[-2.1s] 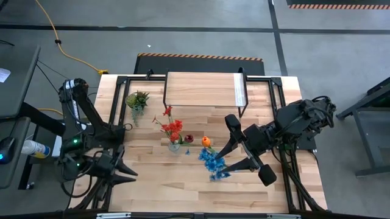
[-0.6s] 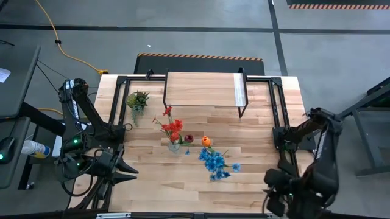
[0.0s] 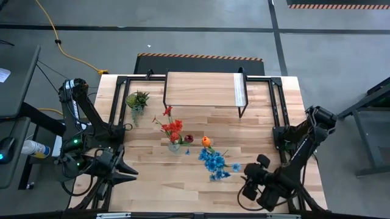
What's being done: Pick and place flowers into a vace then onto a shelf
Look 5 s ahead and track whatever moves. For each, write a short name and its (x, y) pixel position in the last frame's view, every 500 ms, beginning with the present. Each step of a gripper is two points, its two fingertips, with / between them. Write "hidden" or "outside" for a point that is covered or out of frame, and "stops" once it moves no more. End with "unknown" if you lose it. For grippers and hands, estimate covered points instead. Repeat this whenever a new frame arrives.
robot's right gripper: (241, 176)/(244, 170) (232, 170)/(235, 164) (231, 171)/(235, 163) (227, 167)/(231, 158) (228, 173)/(232, 163) (235, 180)/(238, 170) (233, 181)/(237, 170) (227, 177)/(232, 163) (226, 176)/(230, 165) (225, 178)/(228, 166) (226, 175)/(229, 163)

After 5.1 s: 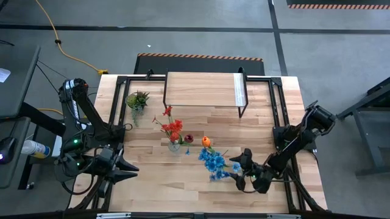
glass vase with blue flowers and orange tulip: (213, 162) (213, 161) (212, 160) (211, 156) (211, 155) (210, 154) (210, 152) (212, 144) (216, 142) (225, 140) (224, 139)
robot's right gripper: (225, 173)/(228, 160) (221, 170)/(225, 158) (219, 170)/(222, 158) (216, 168)/(219, 155) (214, 166)/(217, 154) (210, 168)/(213, 156) (209, 166)/(212, 156) (209, 165)/(212, 156) (212, 161)/(215, 152) (221, 156)/(224, 147) (228, 155)/(232, 146)

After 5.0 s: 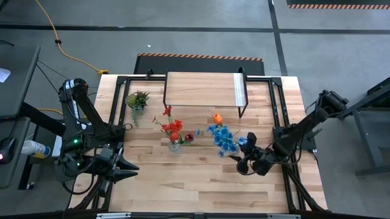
glass vase with blue flowers and orange tulip: (224, 139) (229, 133) (235, 113) (242, 76) (232, 54) (227, 54) (224, 58) (227, 57) (235, 52) (237, 50) (238, 56)
robot's right gripper: (228, 155)/(232, 146) (229, 150)/(233, 141) (231, 129)/(238, 119) (238, 93)/(247, 84) (227, 76)/(235, 68) (223, 77)/(230, 70) (223, 78)/(230, 71) (232, 74)/(240, 67) (233, 74)/(241, 67) (233, 74)/(241, 67) (229, 80)/(237, 75)

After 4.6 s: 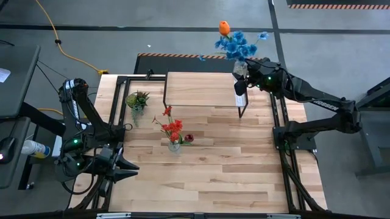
glass vase with blue flowers and orange tulip: (238, 49) (238, 58) (239, 63) (239, 64) (232, 66) (231, 66) (229, 66) (227, 66) stops
robot's right gripper: (233, 73)/(241, 66) (229, 82)/(237, 77) (229, 84)/(236, 79) (229, 84)/(236, 79) (225, 87)/(232, 81) (224, 87)/(231, 82) (224, 88)/(231, 82) (220, 88)/(227, 83) (220, 90)/(227, 85) (220, 92)/(228, 87) (220, 94)/(227, 88)

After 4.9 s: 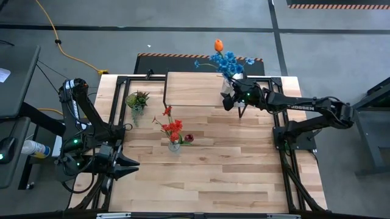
robot's left gripper: (140, 164)/(138, 170) (140, 164)/(138, 170) (140, 164)/(138, 170) (140, 164)/(138, 170) (140, 164)/(138, 169) (140, 163)/(138, 169) (140, 164)/(138, 170) (139, 166)/(138, 172) (142, 180)/(140, 186) (149, 189)/(148, 195) (157, 186)/(157, 191)
robot's right gripper: (220, 93)/(228, 87) (219, 95)/(226, 89) (220, 94)/(227, 88) (219, 96)/(228, 87) (219, 98)/(227, 89) (223, 95)/(232, 85) (234, 102)/(243, 91) (241, 117)/(249, 105) (242, 134)/(249, 121) (237, 144)/(239, 129) (238, 149)/(239, 133)

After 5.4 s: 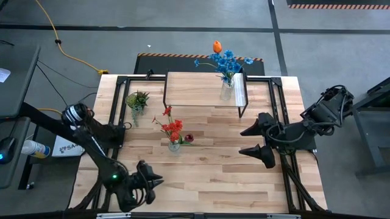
robot's left gripper: (162, 178)/(164, 182) (160, 171)/(163, 175) (160, 171)/(162, 175) (158, 172)/(161, 176) (157, 168)/(161, 173) (156, 156)/(165, 164) (156, 156)/(166, 164) (161, 154)/(172, 162) (165, 150)/(176, 160) (167, 145)/(179, 155) (172, 141)/(183, 152)

